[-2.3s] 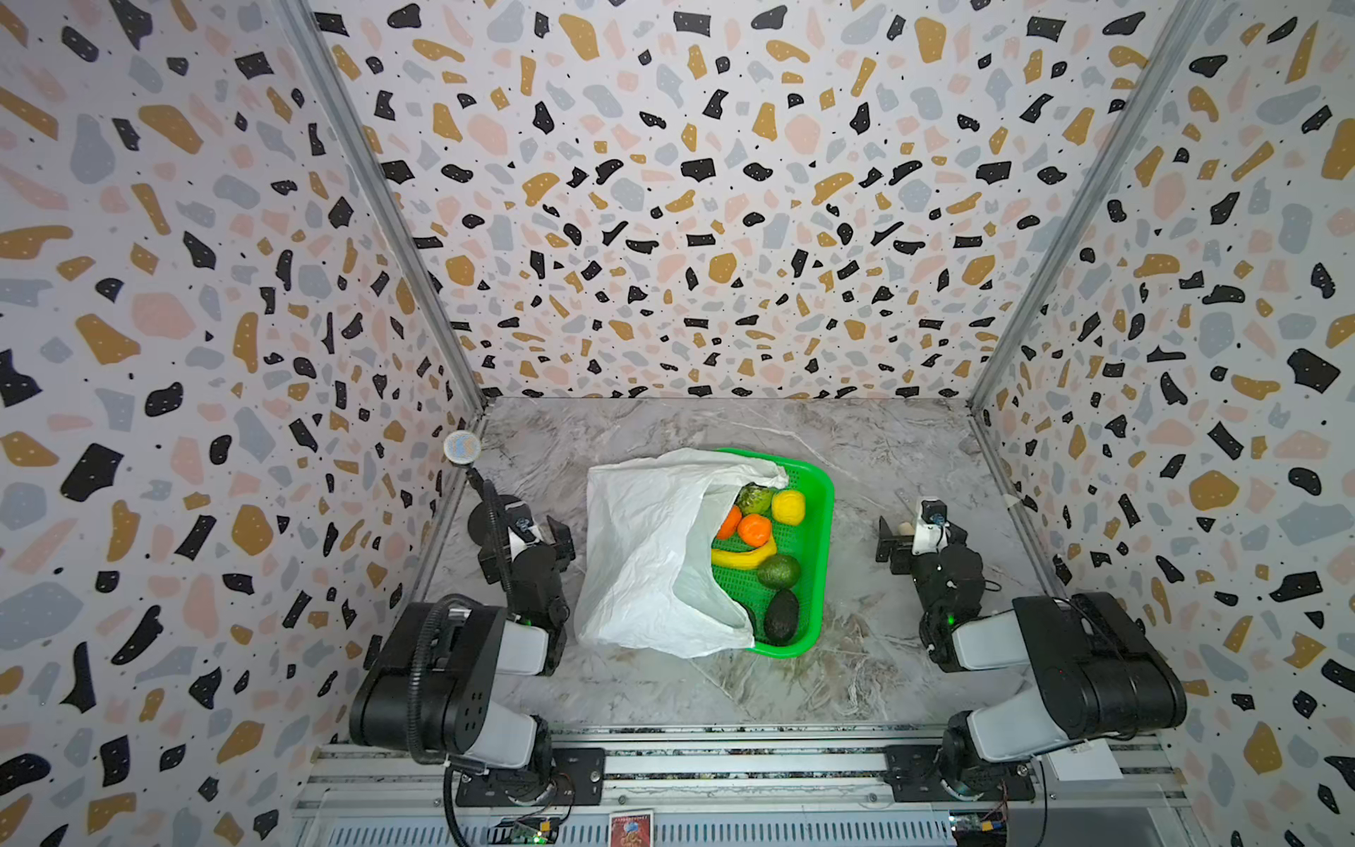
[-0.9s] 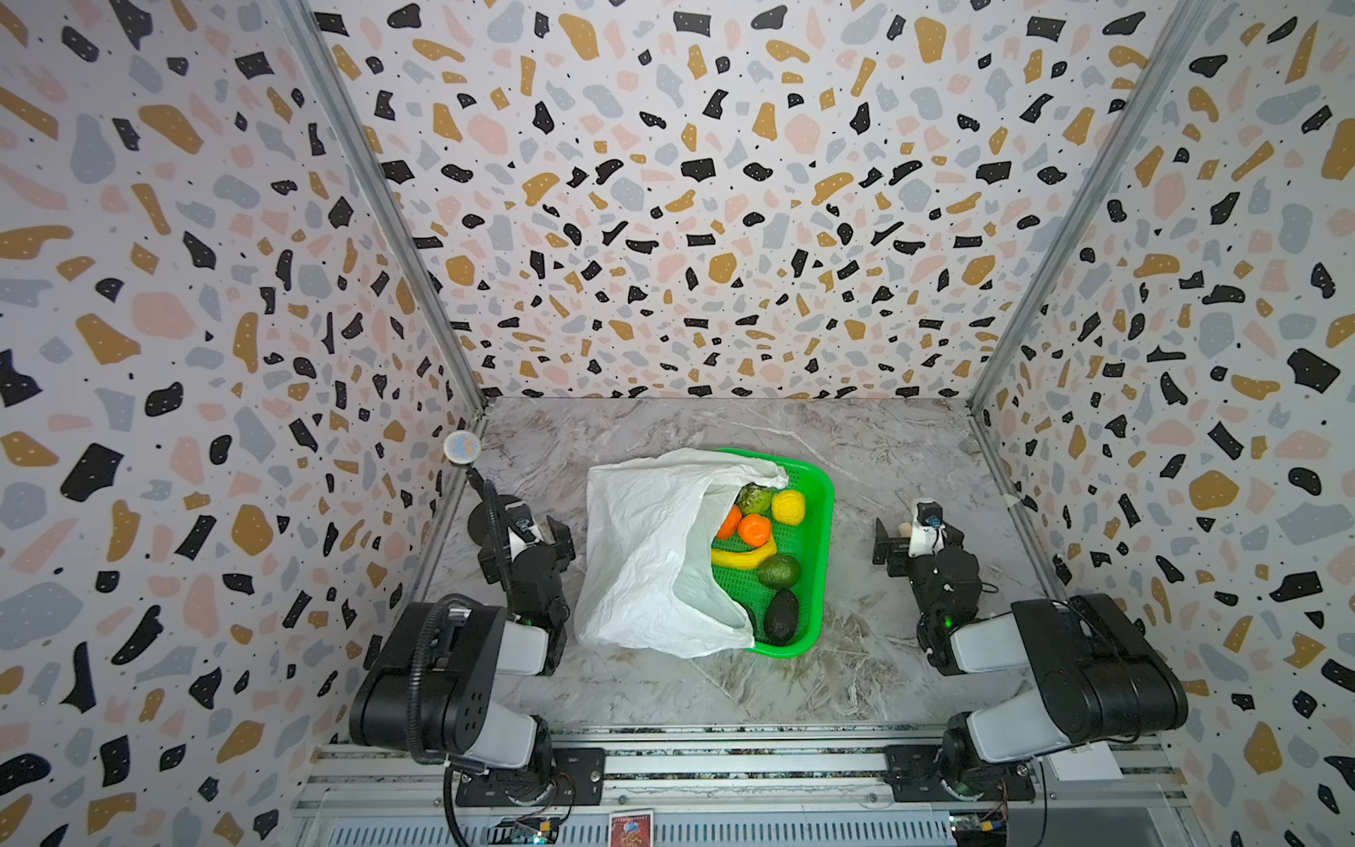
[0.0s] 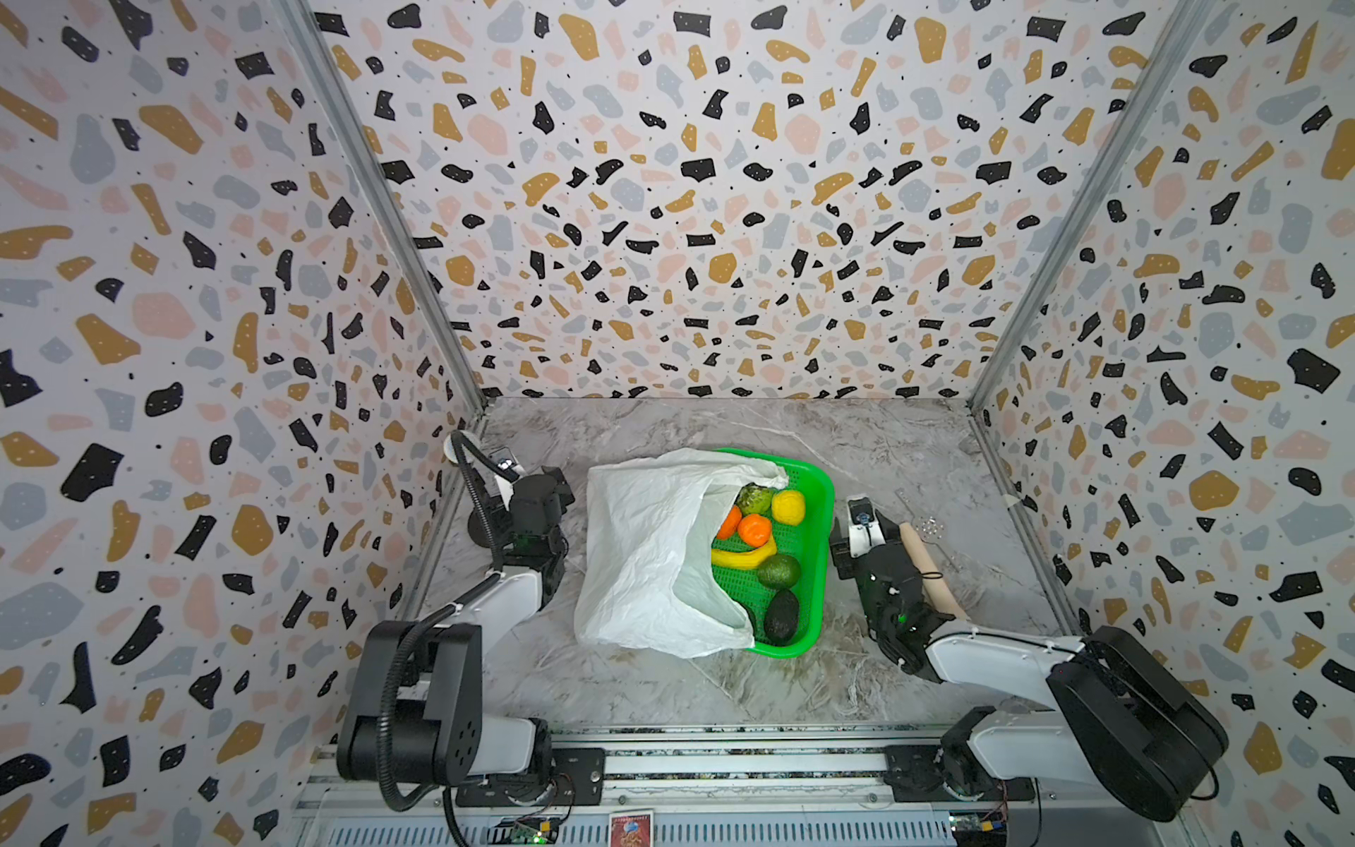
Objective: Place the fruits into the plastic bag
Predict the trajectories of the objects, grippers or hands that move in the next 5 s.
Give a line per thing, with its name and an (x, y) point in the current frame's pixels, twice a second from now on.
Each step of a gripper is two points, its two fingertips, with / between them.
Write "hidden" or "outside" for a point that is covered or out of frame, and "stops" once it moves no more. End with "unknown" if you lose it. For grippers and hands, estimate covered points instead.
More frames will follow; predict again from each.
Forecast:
white plastic bag: (661, 553) (661, 553) (661, 553) (661, 553) (663, 554) (670, 550) (680, 519) stops
left gripper: (538, 472)/(565, 474) (599, 474)/(629, 487) (680, 481)/(705, 500) (717, 495)/(736, 517) (722, 511)/(734, 526) (701, 498)/(708, 504) (680, 470)/(683, 478) (680, 459)/(682, 468) stops
right gripper: (836, 525)/(870, 517) (845, 521)/(879, 519) (846, 518)/(880, 519) (847, 517)/(881, 519) (847, 517)/(881, 519) (840, 518)/(874, 517) (794, 539)/(805, 517) (758, 553)/(769, 525) (754, 576)/(783, 561) (756, 580)/(782, 562) (762, 563)/(781, 542)

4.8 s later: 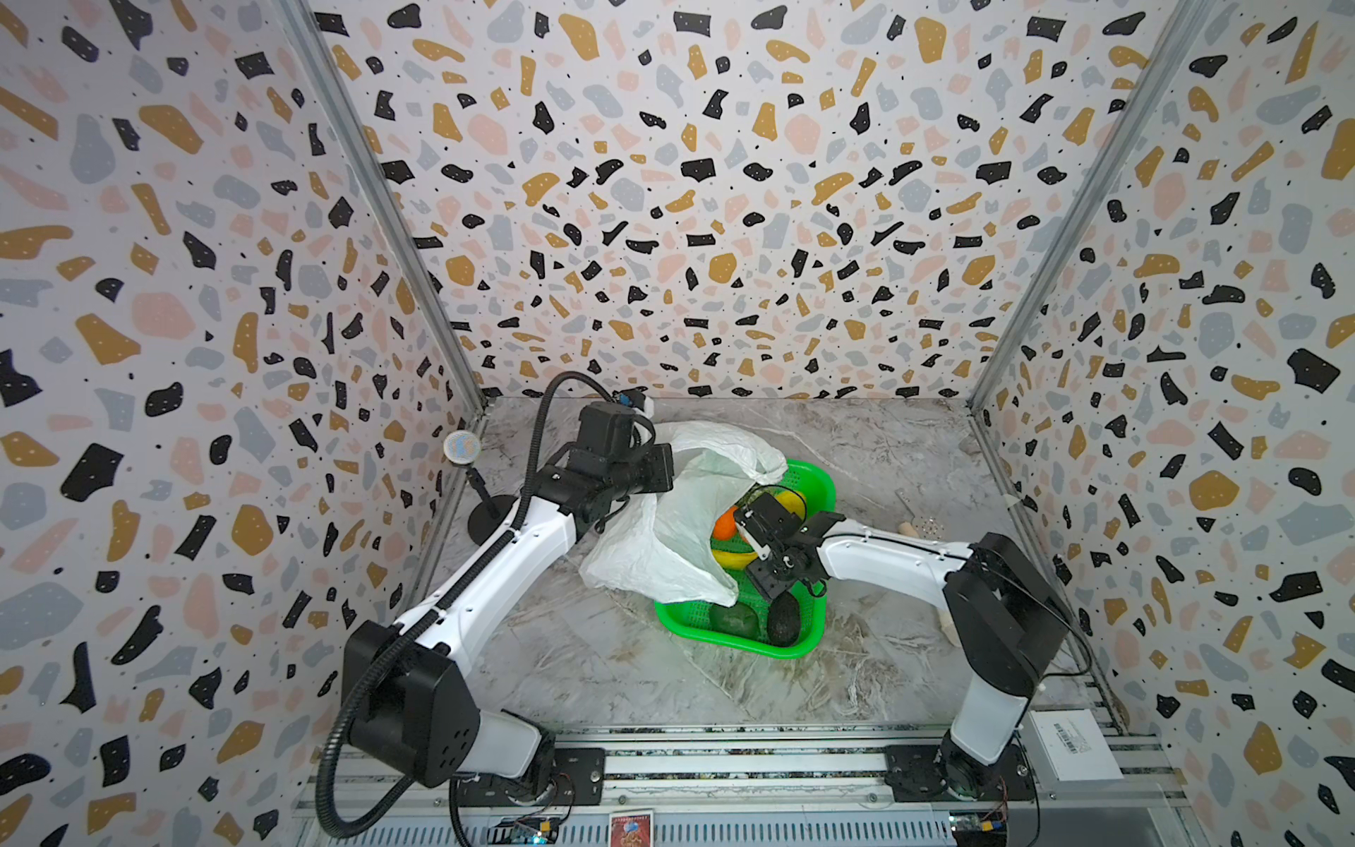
white plastic bag: (673, 515) (673, 515) (677, 511) (694, 491) (699, 474) (680, 474) (667, 478) (662, 486) (657, 495) (641, 500) (634, 504)
green avocado: (773, 574) (747, 538) (710, 504) (714, 458) (718, 446) (718, 455) (718, 459) hidden hidden hidden hidden
left gripper: (669, 459)/(671, 468) (674, 459)/(676, 468) (682, 456)/(684, 464) (694, 441)/(696, 447) (697, 433)/(697, 439) (677, 428)/(677, 435) (662, 429)/(662, 435) (656, 436)/(656, 443) (650, 444)/(650, 451) (643, 452)/(643, 458) (642, 457)/(642, 464)
right gripper: (758, 582)/(781, 563) (733, 549)/(750, 525) (696, 518)/(709, 491) (702, 471)/(710, 446) (705, 459)/(711, 433) (704, 466)/(710, 440) (705, 473)/(708, 447) (710, 481)/(706, 453) (715, 489)/(703, 459) (740, 543)/(740, 518) (729, 598)/(745, 576)

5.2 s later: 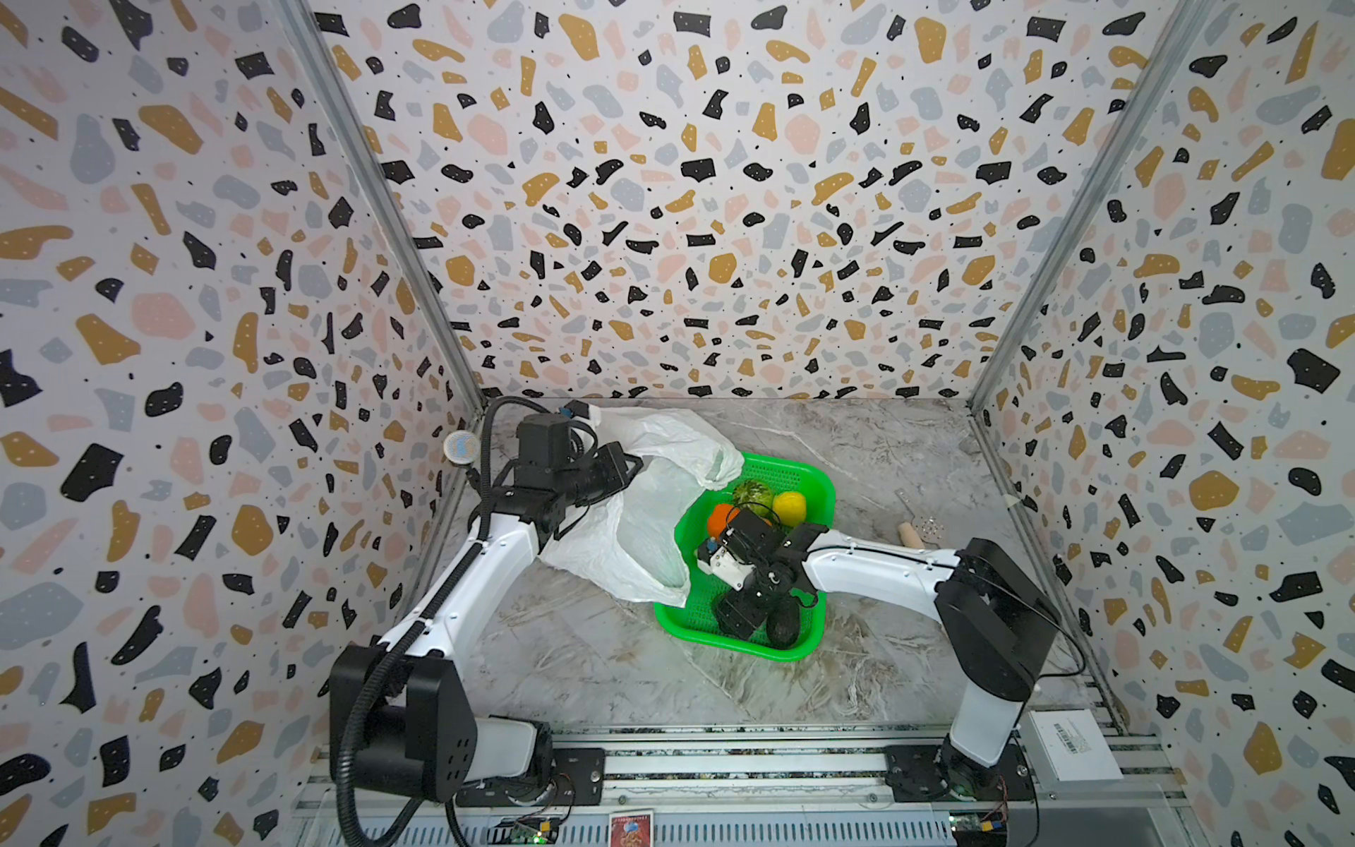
dark green avocado: (735, 614) (716, 561) (682, 511) (654, 476) hidden hidden hidden hidden hidden hidden hidden
right gripper: (724, 620)/(747, 599) (705, 575)/(724, 549) (670, 529)/(685, 500) (643, 492)/(650, 467) (653, 508)/(648, 483) (712, 523)/(701, 495) (755, 574)/(769, 558) (763, 611)/(793, 602) (770, 623)/(799, 609) (778, 635)/(805, 617) (765, 606)/(793, 593)

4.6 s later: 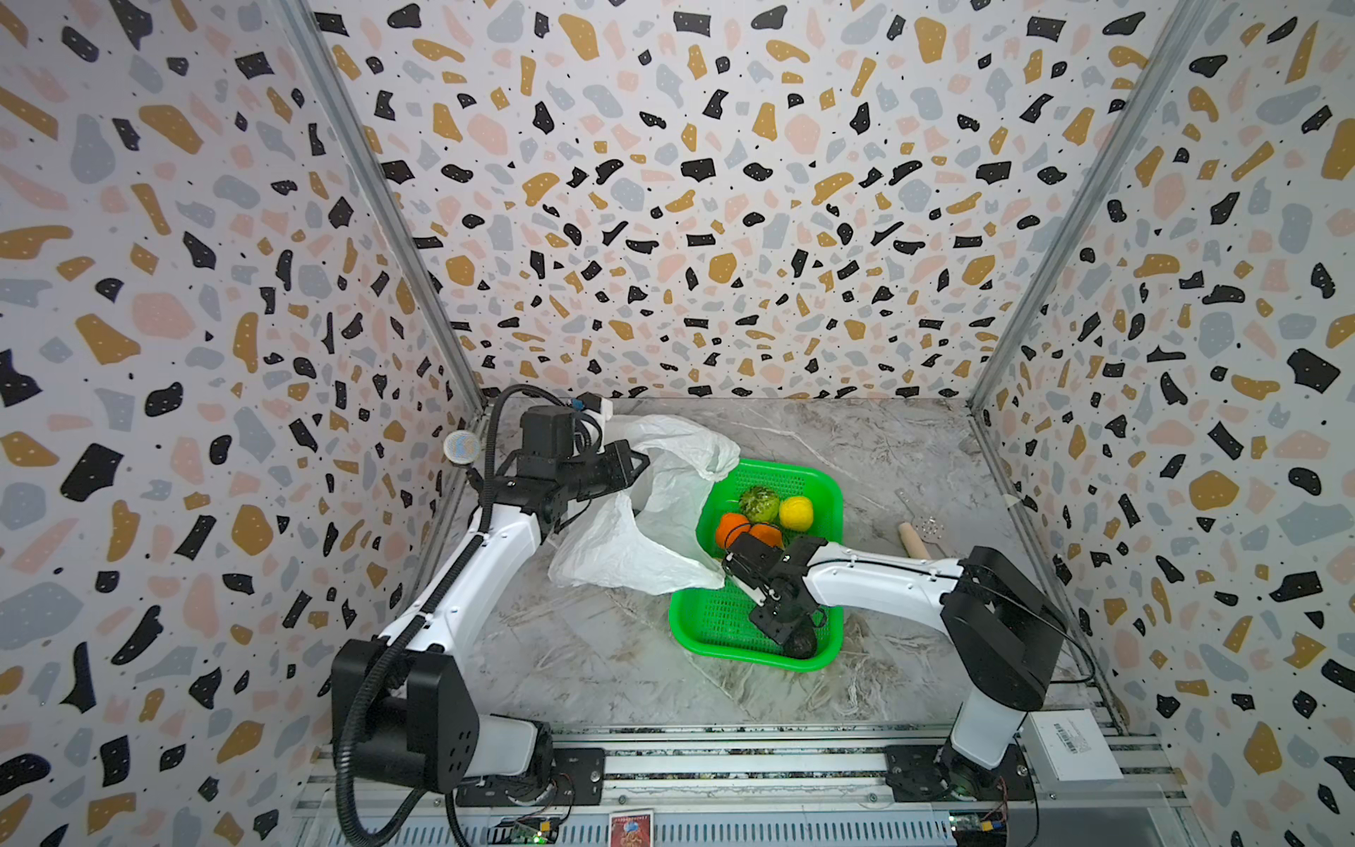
black avocado: (798, 633) (793, 631) (792, 631) (795, 631) (755, 591) (673, 508) hidden hidden hidden hidden hidden
right gripper: (779, 637)/(807, 618) (761, 598)/(789, 586) (762, 618)/(796, 608) (775, 634)/(803, 617) (739, 599)/(763, 579) (661, 520)/(676, 493) (662, 501)/(662, 471) (745, 517)/(731, 491) (752, 538)/(764, 519) (755, 544)/(772, 525) (763, 554)/(778, 535)

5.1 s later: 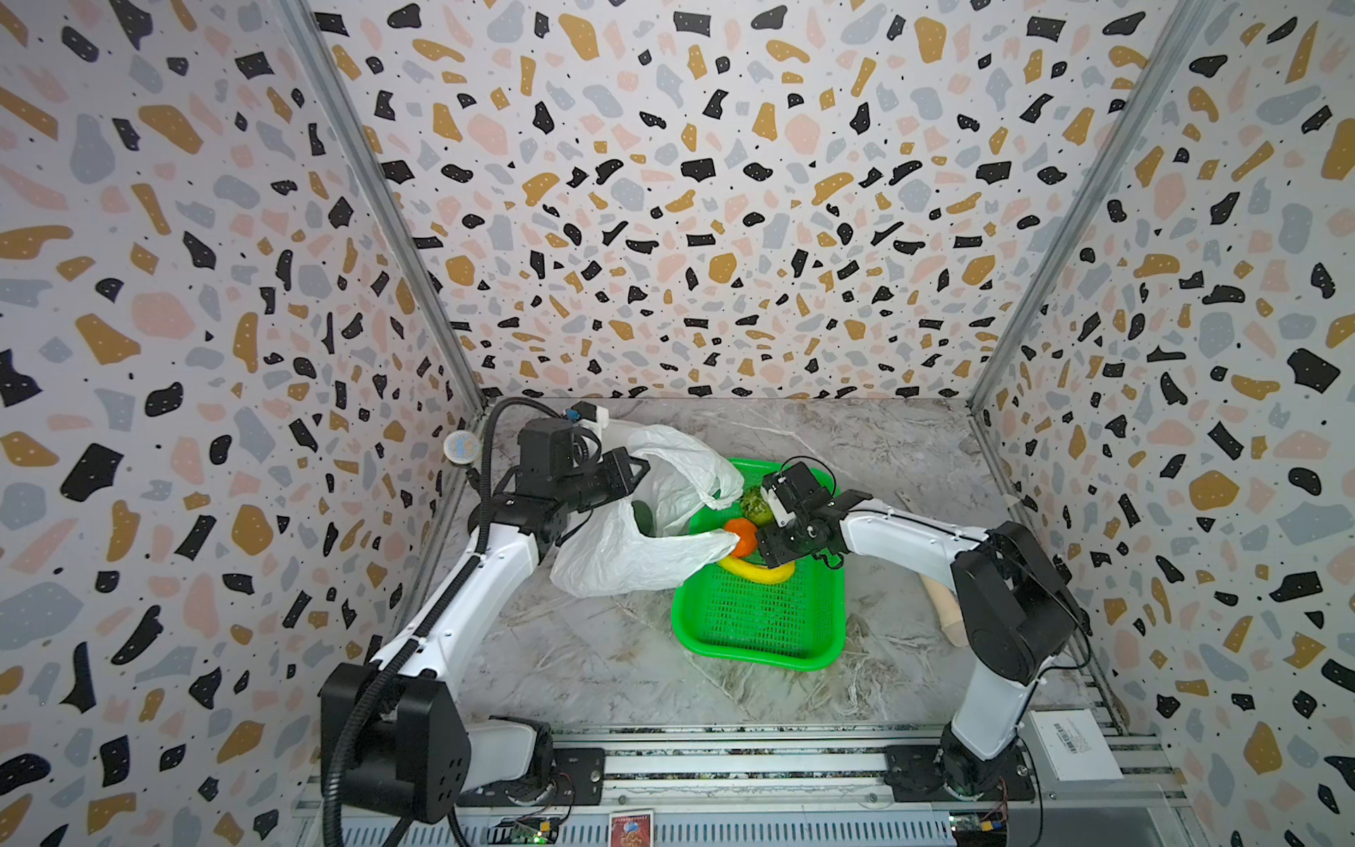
orange: (739, 536) (736, 534) (733, 531) (733, 531) (733, 531) (733, 531) (733, 531) (733, 531) hidden (739, 468) (648, 512)
right gripper: (764, 557)/(779, 538) (767, 541)/(780, 521) (771, 525)/(781, 504) (671, 517)/(692, 495) (646, 515)/(650, 487) (756, 529)/(743, 498) (743, 539)/(748, 513) (723, 541)/(737, 515) (727, 532)/(745, 509) (725, 485)/(749, 463) (650, 530)/(663, 503)

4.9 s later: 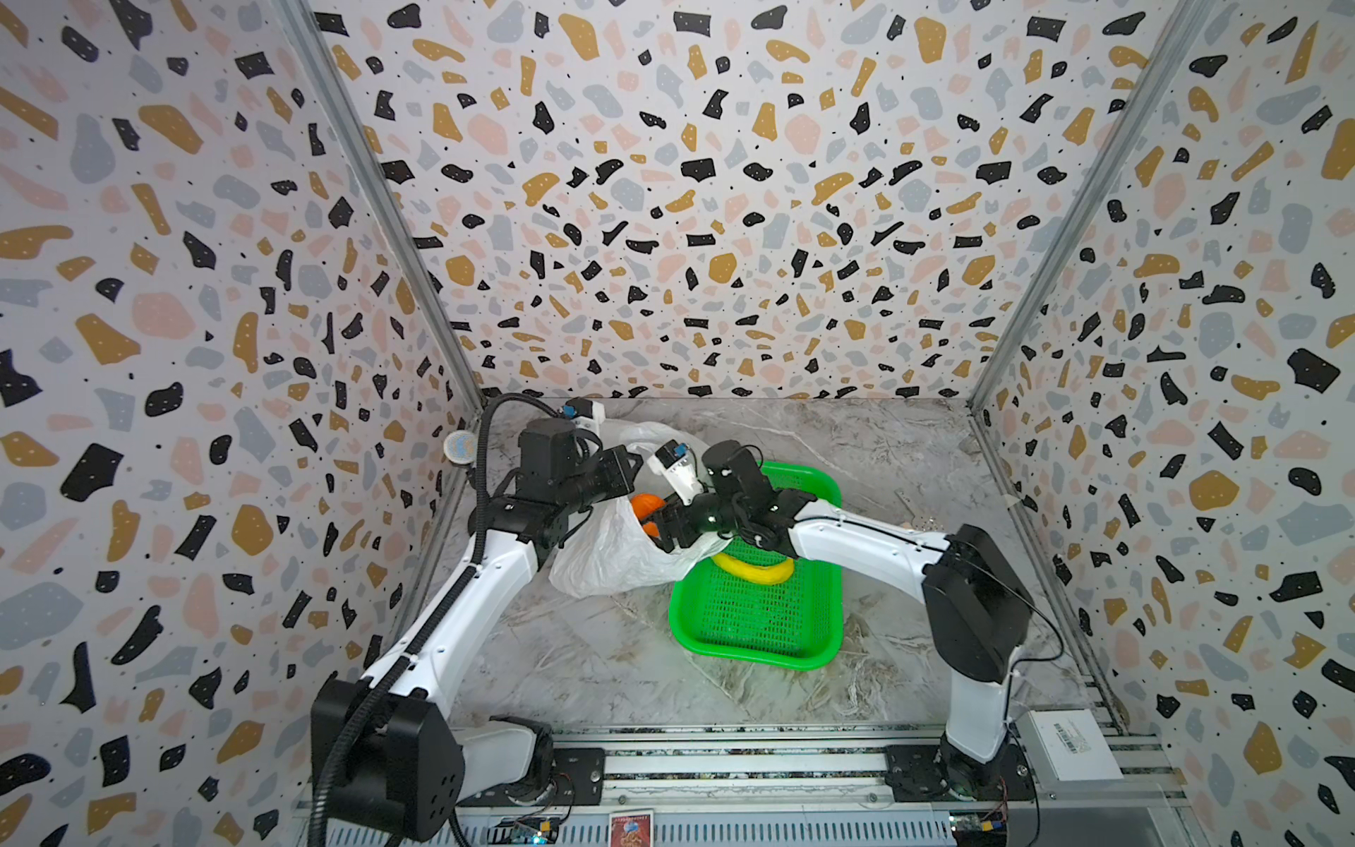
yellow banana: (752, 570) (752, 570) (752, 570) (753, 570) (757, 575) (758, 493) (682, 520) (658, 517) stops
right gripper: (646, 529)/(665, 502) (665, 531)/(654, 506) (751, 561)/(740, 532) (735, 583)/(752, 558) (740, 588)/(758, 572) (753, 512)/(769, 499) (676, 534)/(693, 518) (649, 505)/(653, 482) (684, 486)/(673, 461) (716, 493)/(707, 468) (729, 504)/(732, 480)

